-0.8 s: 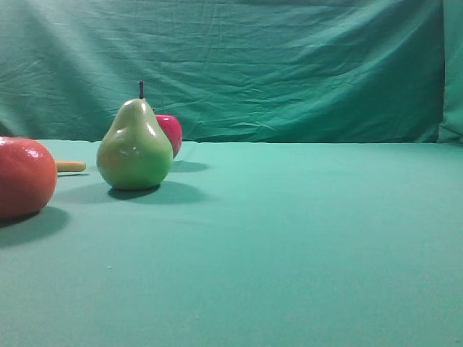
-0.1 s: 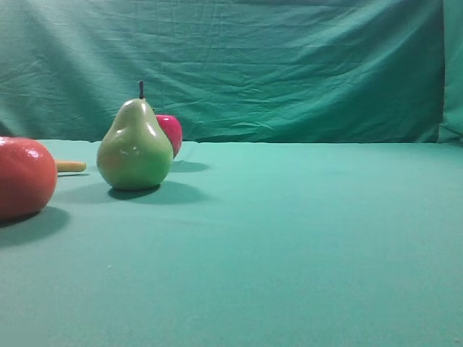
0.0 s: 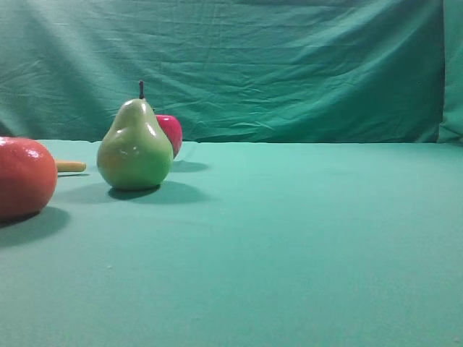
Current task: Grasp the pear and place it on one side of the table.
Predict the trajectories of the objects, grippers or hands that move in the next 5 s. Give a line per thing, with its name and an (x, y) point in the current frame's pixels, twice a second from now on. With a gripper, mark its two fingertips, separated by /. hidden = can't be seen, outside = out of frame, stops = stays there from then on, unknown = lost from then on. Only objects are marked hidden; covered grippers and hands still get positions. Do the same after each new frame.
green pear: (135, 148) (135, 148) (135, 148) (135, 148) (135, 148) (135, 148) (187, 105) (246, 56) (310, 41) (383, 98) (450, 150)
black robot gripper: outside outside outside (364, 37)/(379, 46) (212, 63)/(240, 64) (106, 115)/(188, 105) (150, 90)/(232, 77) (214, 54)/(286, 39) (282, 48)/(343, 32) (360, 104)/(405, 92) (432, 155)/(462, 147)

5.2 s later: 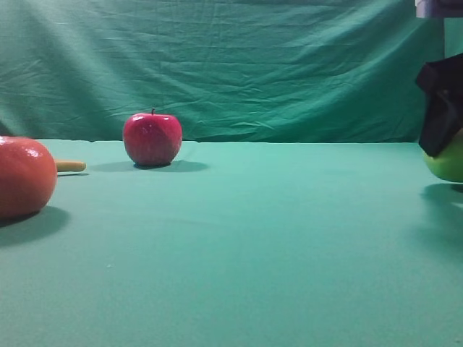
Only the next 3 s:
black robot gripper: (432, 155)/(462, 147) (451, 147)/(462, 143) outside outside outside outside outside

